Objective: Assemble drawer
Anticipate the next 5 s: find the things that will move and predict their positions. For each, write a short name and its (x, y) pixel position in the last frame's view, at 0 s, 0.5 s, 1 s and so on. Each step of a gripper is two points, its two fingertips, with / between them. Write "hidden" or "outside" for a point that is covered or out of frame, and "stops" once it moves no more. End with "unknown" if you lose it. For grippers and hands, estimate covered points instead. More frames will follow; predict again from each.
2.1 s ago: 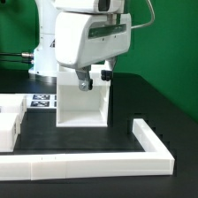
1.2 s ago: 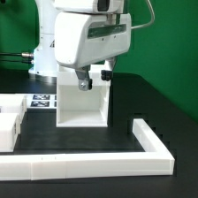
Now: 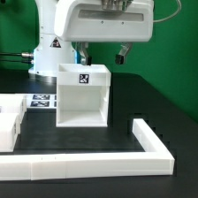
white drawer housing: (83, 95) (83, 95) (83, 95) (83, 95) (83, 96) (82, 98) (85, 107) (94, 117) (97, 118) (94, 115) (99, 115)
gripper: (90, 65)/(117, 64) (94, 65)/(123, 65) (92, 75)/(120, 74) (99, 76)/(113, 75) (105, 76)/(107, 76) (105, 76)/(107, 76) (107, 84)/(109, 84) (118, 95)/(121, 95) (130, 98)/(132, 98) (126, 95)/(129, 96) (120, 97)/(122, 97)

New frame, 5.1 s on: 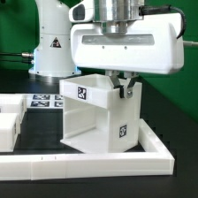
white drawer housing: (101, 114) (107, 116) (114, 117) (120, 118) (118, 119) (121, 119) (123, 120) stops
gripper: (121, 96)/(123, 97) (117, 96)/(118, 96) (119, 97)/(120, 97) (126, 102)/(127, 102) (126, 104)/(127, 105) (128, 103)/(129, 104) (129, 106)/(130, 107) (128, 107)/(130, 108) (123, 102)/(138, 114) (115, 85)/(138, 93) (98, 72)/(124, 76)

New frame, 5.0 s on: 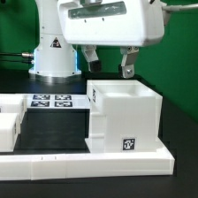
white drawer with knob: (6, 132) (6, 132) (6, 132) (6, 132) (6, 132) (6, 132) (6, 132) (6, 132) (6, 132) (6, 131) (9, 129)
gripper: (98, 72)/(124, 76) (74, 79)/(111, 80) (39, 88)/(78, 85) (32, 90)/(71, 89) (10, 102)/(46, 104) (4, 111)/(41, 112) outside/(34, 119) outside/(32, 131) outside/(32, 133) (13, 132)/(17, 132) (14, 132)/(16, 132)

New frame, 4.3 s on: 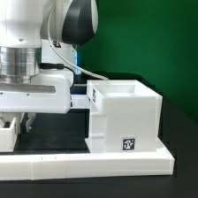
white drawer with knob: (6, 132) (8, 130) (10, 128) (12, 127) (14, 127) (21, 130) (27, 132) (35, 134) (47, 136) (50, 136) (52, 137)
gripper: (5, 132)/(24, 132) (14, 132)/(16, 132) (14, 132)/(16, 132) (24, 126)/(26, 126) (24, 127)/(26, 126) (25, 127)/(27, 127) (24, 127)/(24, 127) (25, 128)/(25, 127) (35, 128)/(36, 127) (37, 129)/(38, 128) (44, 130)/(44, 129)

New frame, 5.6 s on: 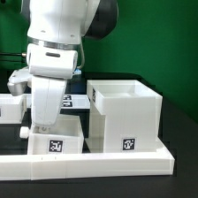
white drawer with knob: (55, 137) (56, 138) (52, 138) (42, 138) (49, 139) (56, 140) (64, 140) (69, 140) (74, 140) stops
gripper: (43, 130)/(43, 129) (44, 131)/(44, 130) (41, 131)/(41, 130) (32, 132)/(32, 131) (42, 135)/(42, 134) (42, 135)/(42, 134) (52, 135)/(52, 134) (53, 135)/(53, 134) (61, 137)/(61, 136) (62, 138)/(62, 137) (60, 137)/(60, 137)

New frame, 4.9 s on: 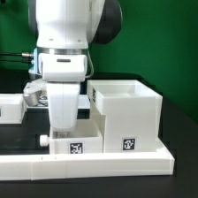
white drawer with knob: (75, 140) (75, 141) (74, 141) (76, 141) (80, 141) (82, 141) stops
gripper: (61, 138)/(61, 137) (59, 137)/(59, 136) (59, 138)/(59, 137) (57, 137)/(57, 136) (62, 138)/(62, 137) (67, 138)/(67, 137) (67, 136)/(65, 130) (56, 122)/(52, 109) (31, 127)/(25, 112) (21, 137)/(15, 118) (34, 143)/(30, 123)

